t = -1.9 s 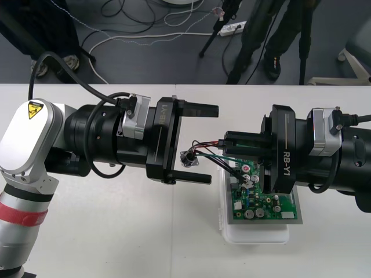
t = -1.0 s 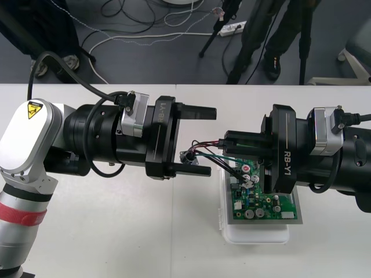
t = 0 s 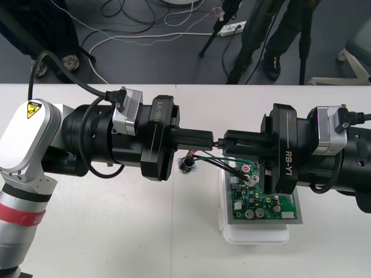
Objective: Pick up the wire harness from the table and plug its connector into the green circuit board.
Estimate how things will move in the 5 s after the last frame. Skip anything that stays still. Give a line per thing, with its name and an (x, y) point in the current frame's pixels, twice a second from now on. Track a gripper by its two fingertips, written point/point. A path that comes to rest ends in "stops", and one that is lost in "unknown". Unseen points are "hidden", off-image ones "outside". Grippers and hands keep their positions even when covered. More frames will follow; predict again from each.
wire harness with connectors: (214, 162) (215, 162) (214, 160) (201, 158) (178, 157) (158, 156) (152, 160) (162, 169) (176, 179) (185, 186) (188, 187)
robot's left gripper: (209, 146)/(209, 146) (208, 145)/(209, 145) (207, 144)/(207, 143) (196, 141)/(196, 141) (166, 142)/(166, 141) (139, 139)/(139, 139) (139, 150)/(139, 150) (142, 166)/(143, 165) (161, 174)/(161, 174) (178, 183)/(178, 183) (181, 182)/(181, 182)
robot's right gripper: (224, 144)/(224, 137) (223, 149)/(225, 131) (222, 172)/(226, 110) (222, 173)/(226, 110) (243, 191)/(241, 133) (277, 205)/(268, 156) (319, 208)/(309, 164) (333, 200)/(327, 160) (331, 202)/(328, 164) (312, 204)/(309, 167) (303, 211)/(298, 175)

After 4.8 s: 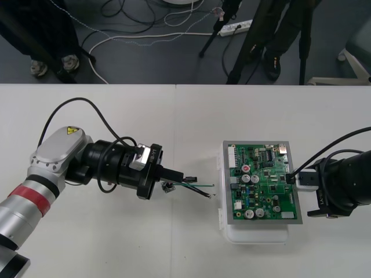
wire harness with connectors: (186, 187) (191, 186) (196, 186) (200, 187) (202, 188) stops
robot's left gripper: (179, 182)/(179, 182) (191, 180)/(191, 180) (200, 180)/(200, 180) (210, 180)/(210, 179) (214, 187)/(214, 187) (213, 188)/(213, 188) (213, 189)/(213, 189) (214, 190)/(214, 190) (214, 189)/(214, 189) (217, 191)/(217, 190) (217, 192)/(217, 191)
robot's right gripper: (309, 208)/(304, 172) (298, 208)/(293, 172) (295, 205)/(289, 169) stops

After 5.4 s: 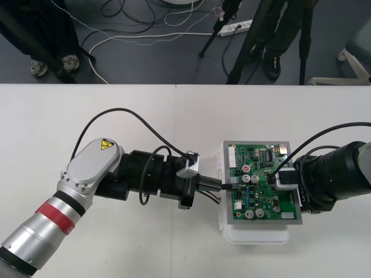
robot's left gripper: (217, 190)/(217, 190) (220, 188)/(220, 188) (220, 188)/(220, 188) (222, 199)/(223, 173) (222, 205)/(222, 167) (207, 206)/(207, 169) (173, 214)/(176, 176) (127, 205)/(131, 167) (62, 190)/(71, 149) (24, 166)/(31, 125) (19, 176)/(28, 133)
robot's right gripper: (294, 205)/(287, 170) (294, 205)/(287, 170) (294, 205)/(287, 170) (294, 205)/(287, 169) (294, 205)/(287, 169) (297, 200)/(291, 164) (320, 195)/(312, 157) (330, 192)/(318, 150) (340, 180)/(329, 137) (345, 173)/(334, 129) (342, 188)/(329, 141)

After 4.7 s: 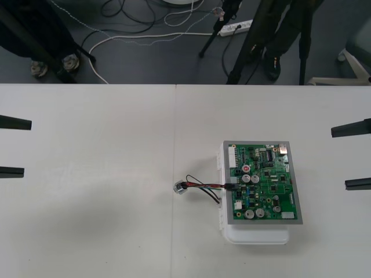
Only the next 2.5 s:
robot's right gripper: (343, 179)/(331, 133) (339, 193)/(325, 145) (339, 192)/(327, 144) (344, 188)/(333, 141) stops

